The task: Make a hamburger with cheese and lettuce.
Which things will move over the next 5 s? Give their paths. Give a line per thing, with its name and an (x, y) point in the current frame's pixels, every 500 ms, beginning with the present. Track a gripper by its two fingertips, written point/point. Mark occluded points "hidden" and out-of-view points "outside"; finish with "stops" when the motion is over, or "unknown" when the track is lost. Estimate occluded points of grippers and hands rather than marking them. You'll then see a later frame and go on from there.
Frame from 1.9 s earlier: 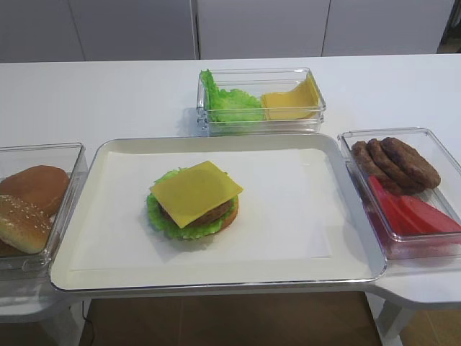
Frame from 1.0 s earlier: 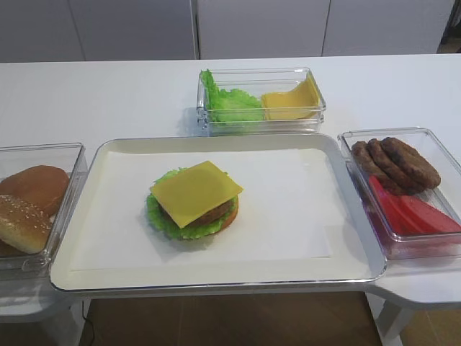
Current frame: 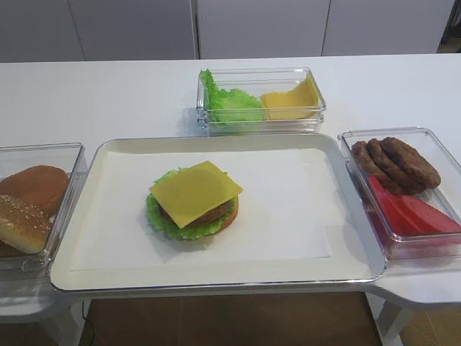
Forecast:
robot's left gripper: outside outside outside outside outside/(1, 189) outside/(9, 198) outside/(12, 196) outside/(8, 201) outside/(5, 204) outside outside

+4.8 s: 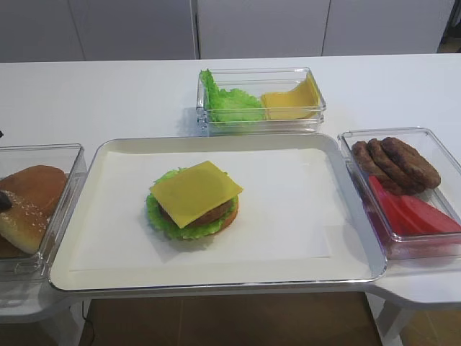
sesame top bun: (19, 221) (18, 217) (17, 208) (23, 197) (25, 173) (47, 132) (95, 104) (175, 115) (217, 108) (201, 105) (204, 128)
robot's left gripper: outside outside outside outside/(3, 176) (3, 166)/(9, 160) (6, 106)/(11, 100) (71, 78)/(75, 72) (159, 100)/(162, 95) (203, 93)/(206, 88) (175, 93)/(177, 87) (182, 110)/(184, 104)

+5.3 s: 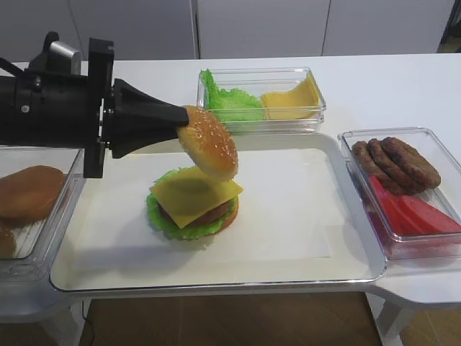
sesame top bun: (207, 143) (207, 151) (205, 156) (203, 158) (205, 162) (207, 166) (208, 168) (208, 169) (209, 169) (206, 171) (204, 175)
burger base with lettuce, patty and cheese: (194, 201) (194, 201) (194, 201) (194, 201) (196, 202) (199, 203) (201, 203) (203, 203) stops
robot's left gripper: (184, 131)/(186, 125) (184, 141)/(185, 136) (183, 144)/(184, 139) (182, 145)/(183, 140) (184, 156)/(186, 151) (185, 154)/(186, 150) (185, 160)/(187, 153) (185, 161)/(187, 153) (184, 165)/(187, 154) (173, 162)/(177, 147) (169, 187)/(175, 172)

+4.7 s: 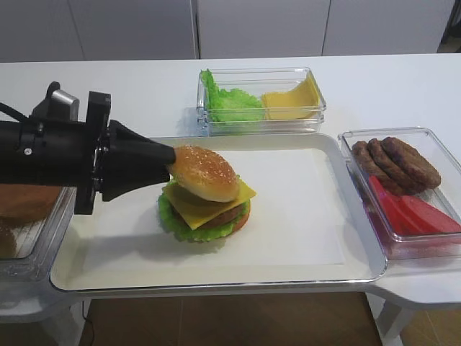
sesame top bun: (204, 173) (204, 177) (204, 180) (207, 182) (210, 184) stops
robot's left gripper: (169, 178)/(174, 163) (169, 187)/(175, 172) (168, 191)/(174, 177) (166, 195)/(173, 181) (172, 202)/(179, 189) (170, 205)/(181, 185) (168, 205)/(181, 183) (135, 181)/(150, 161) (78, 163)/(98, 150) outside/(3, 154) outside

